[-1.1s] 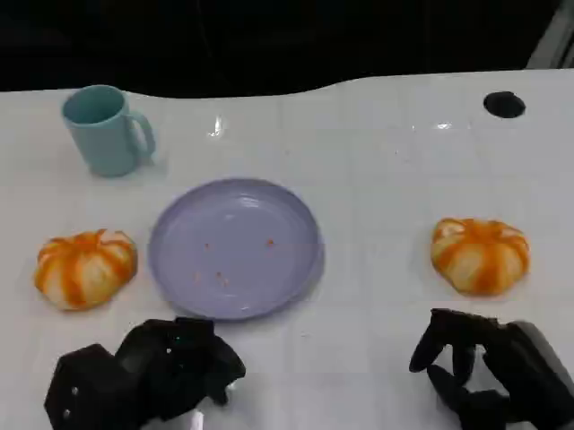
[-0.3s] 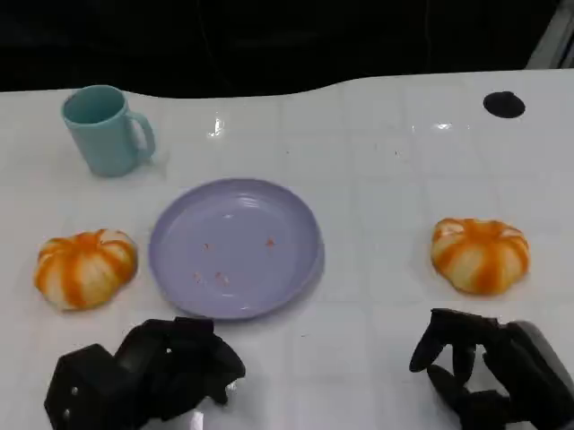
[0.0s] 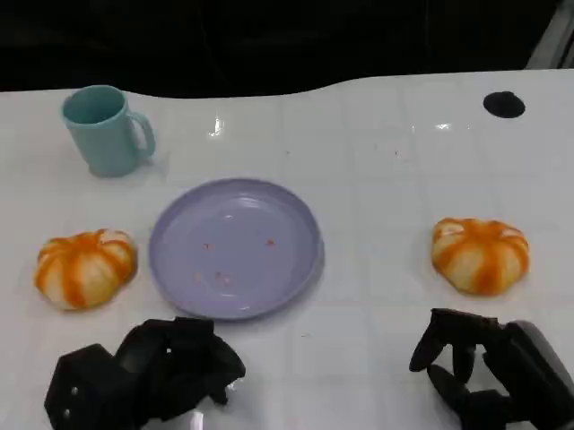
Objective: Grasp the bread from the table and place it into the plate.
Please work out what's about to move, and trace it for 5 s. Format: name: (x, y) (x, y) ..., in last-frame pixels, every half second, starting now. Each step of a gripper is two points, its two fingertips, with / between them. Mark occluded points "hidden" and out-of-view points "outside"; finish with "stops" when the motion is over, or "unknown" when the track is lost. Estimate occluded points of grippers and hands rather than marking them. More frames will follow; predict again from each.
orange striped bread bun: (480, 255) (480, 255) (480, 255) (480, 255) (480, 255) (480, 255) (480, 256) (467, 250) (454, 244) (410, 239) (331, 237)
right gripper: (430, 367)/(413, 369) (426, 355)/(408, 318) (429, 341)/(414, 248) (448, 322)/(435, 204) (463, 303)/(447, 191) (458, 305)/(439, 204) (467, 308)/(445, 221) (453, 298)/(434, 226) (439, 288)/(423, 231) (397, 281)/(380, 234) (324, 281)/(300, 235)

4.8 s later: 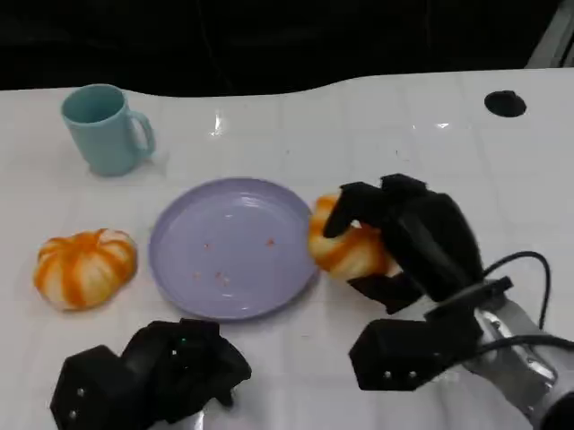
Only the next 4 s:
orange striped bread bun: (356, 236) (292, 238) (277, 248) (262, 259) (247, 269) stops
right gripper: (348, 281)/(326, 235) (289, 281)/(263, 235) (298, 291)/(271, 225) (307, 300)/(279, 216) (317, 309)/(287, 207) (371, 323)/(345, 271) (417, 336)/(394, 325) (427, 344)/(407, 340) (434, 351)/(417, 351)

